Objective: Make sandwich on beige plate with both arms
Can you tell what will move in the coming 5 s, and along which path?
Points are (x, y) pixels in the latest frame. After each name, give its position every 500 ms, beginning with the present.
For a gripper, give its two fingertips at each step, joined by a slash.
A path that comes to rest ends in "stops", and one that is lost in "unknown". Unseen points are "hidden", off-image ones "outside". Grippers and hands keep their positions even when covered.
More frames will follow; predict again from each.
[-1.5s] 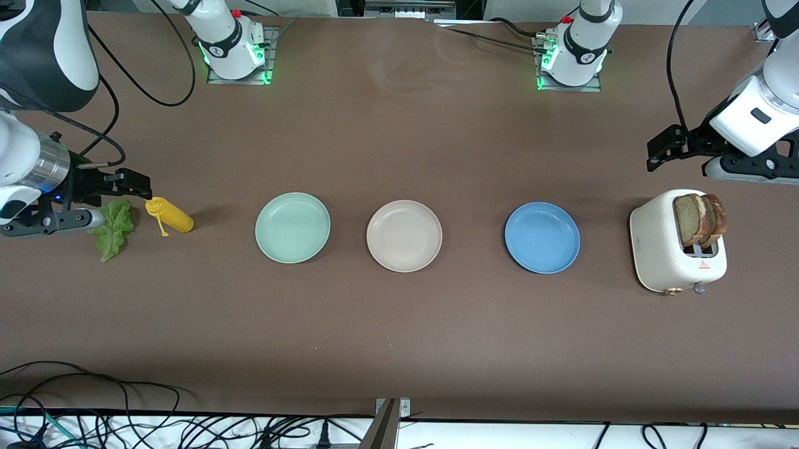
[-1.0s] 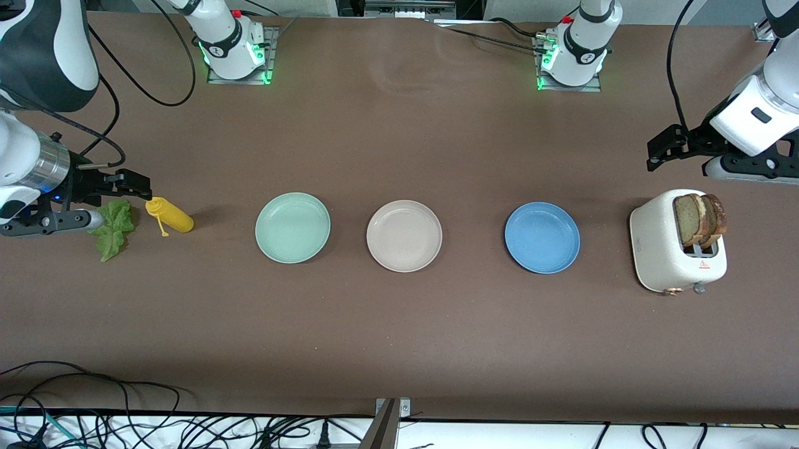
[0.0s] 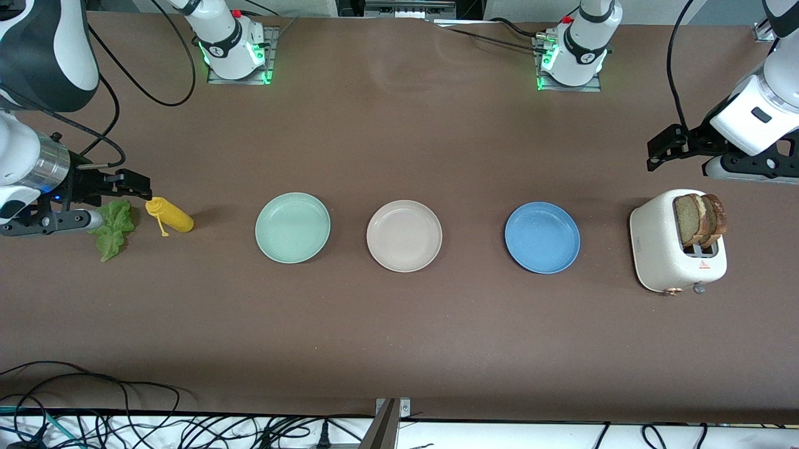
robot's right gripper: (100, 202)/(147, 196) (101, 202)/(147, 196) (101, 201)/(147, 196) (101, 201)/(147, 196) (101, 201)/(147, 196) (101, 201)/(147, 196) (101, 201)/(147, 196) (101, 201)/(147, 196) (101, 201)/(147, 196) (86, 200)/(133, 197) (55, 200)/(99, 199)

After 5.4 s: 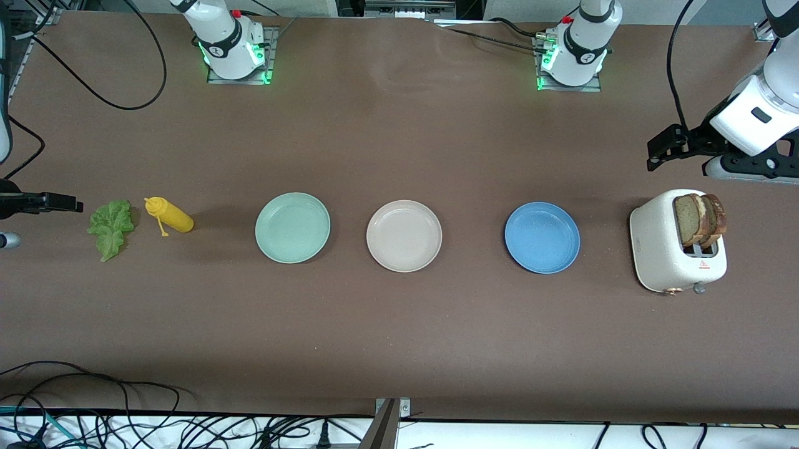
green lettuce leaf: (111, 228) (111, 228) (111, 228) (111, 228) (111, 228) (111, 228) (111, 228) (106, 231) (100, 230) (79, 215) (97, 200)
bread slice: (690, 222) (690, 222) (690, 222) (690, 222) (690, 222) (690, 221) (694, 216) (693, 196) (587, 182) (472, 197) (411, 229)
robot's left gripper: (651, 166)/(701, 170) (668, 174)/(717, 176) (682, 194)/(731, 197) (677, 214)/(720, 220) (672, 215)/(713, 221) (675, 215)/(697, 218) (701, 207)/(708, 208) (705, 188)/(710, 189) (591, 172)/(596, 173) (474, 188)/(478, 188) (416, 221)/(420, 220)
robot's right gripper: (39, 209)/(80, 208) (54, 209)/(97, 207) (35, 212)/(81, 211) (52, 224)/(93, 222) (74, 217)/(110, 216) (86, 220)/(120, 219) (93, 222)/(125, 221) (108, 222)/(116, 222) (104, 221)/(106, 221) (84, 205)/(86, 204) (104, 189)/(107, 189)

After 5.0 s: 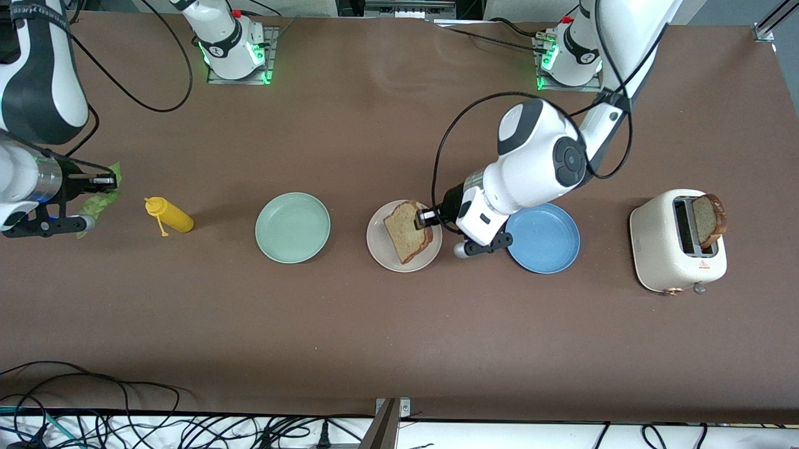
green lettuce leaf: (99, 200) (107, 194) (109, 193) (110, 191) (110, 191) (110, 191) (116, 190) (166, 185) (259, 177) (352, 189) (401, 208)
bread slice: (408, 231) (392, 233) (393, 228) (394, 224) (400, 226) (407, 232) stops
robot's left gripper: (416, 224)/(419, 223) (398, 229)/(401, 228) (395, 225)/(398, 224) (401, 218)/(405, 218) (396, 222)/(420, 220) (413, 219)/(443, 219) (469, 225)/(504, 228) (557, 234)/(598, 236) (620, 203)/(669, 206) (627, 186)/(678, 191) (624, 171)/(673, 181)
robot's right gripper: (106, 189)/(108, 189) (114, 184)/(117, 184) (117, 180)/(119, 180) (117, 180)/(119, 180) (117, 180)/(119, 180) (117, 180)/(119, 180) (118, 180)/(120, 180) (169, 177)/(171, 177) (272, 167)/(274, 168) (356, 184)/(357, 186) (400, 212)/(401, 213)

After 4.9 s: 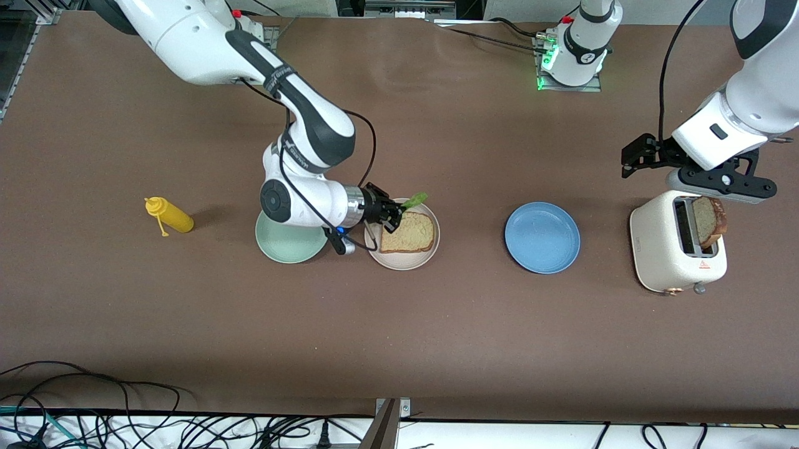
green lettuce leaf: (401, 207) (400, 213) (404, 216) (414, 219) (410, 232) stops
robot's left gripper: (625, 173)/(674, 182) (631, 170)/(682, 179) (642, 170)/(694, 178) (640, 166)/(691, 174) stops
robot's right gripper: (401, 208)/(402, 210) (395, 219)/(395, 220) (398, 221)/(399, 222) (410, 222)/(410, 224) (400, 215)/(409, 237) (372, 221)/(391, 245) (294, 211)/(327, 223) (200, 208)/(238, 204) (120, 213)/(152, 194) (105, 222)/(122, 192) (128, 224)/(132, 191)

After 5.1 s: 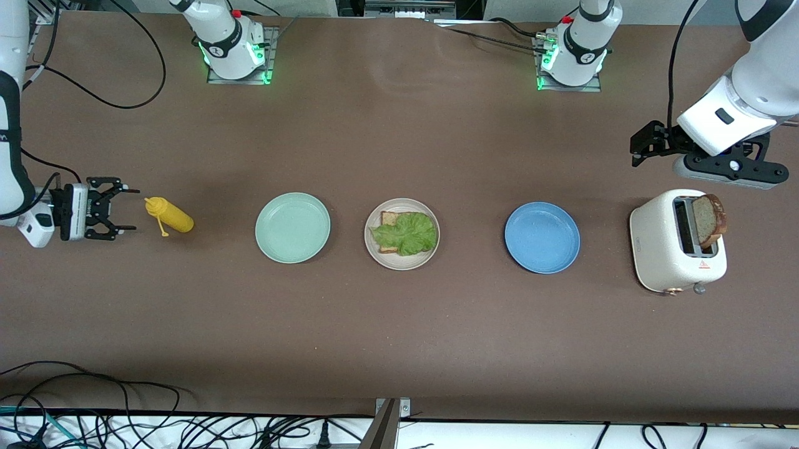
yellow mustard bottle: (170, 215) (170, 215) (173, 217) (179, 222) (188, 227) (213, 238) (266, 236) (305, 232) (333, 227) (342, 227) (349, 226)
robot's left gripper: (636, 161)/(688, 170) (636, 148)/(688, 157) (639, 147)/(691, 156) (647, 149)/(698, 156) (647, 149)/(698, 156) (649, 151)/(700, 157) (654, 157)/(706, 163) stops
robot's right gripper: (135, 226)/(138, 193) (157, 231)/(157, 198) (173, 229)/(170, 197) (181, 223)/(180, 206) (193, 234)/(192, 224) (213, 245)/(212, 239) (248, 251)/(248, 245) (289, 243)/(289, 237) (320, 232)/(320, 227) (325, 234)/(324, 230) (340, 226)/(338, 223)

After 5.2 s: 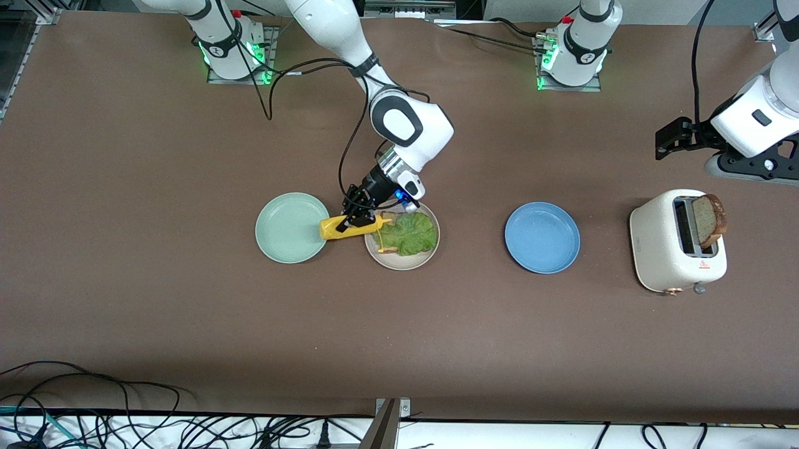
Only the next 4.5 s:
yellow mustard bottle: (352, 226) (299, 234) (250, 235) (210, 221) (196, 208) (191, 198) (183, 201) (180, 205) stops
bread slice: (708, 222) (708, 222) (708, 222) (708, 222) (708, 222) (709, 222) (715, 219) (722, 203) (690, 185) (611, 178)
robot's left gripper: (659, 154)/(711, 160) (660, 155)/(713, 161) (687, 161)/(738, 166) (707, 188)/(757, 195) (705, 210)/(750, 217) (698, 221)/(725, 224) (711, 219)/(716, 220) (742, 199)/(746, 200) (701, 182)/(705, 182) (619, 176)/(622, 177)
robot's right gripper: (339, 230)/(337, 226) (305, 236)/(304, 230) (224, 238)/(226, 231) (200, 221)/(201, 214) (196, 205)/(196, 199) (197, 201)/(196, 196) (188, 206)/(188, 200) (186, 208)/(185, 203) (186, 215)/(185, 196) (178, 225)/(179, 192)

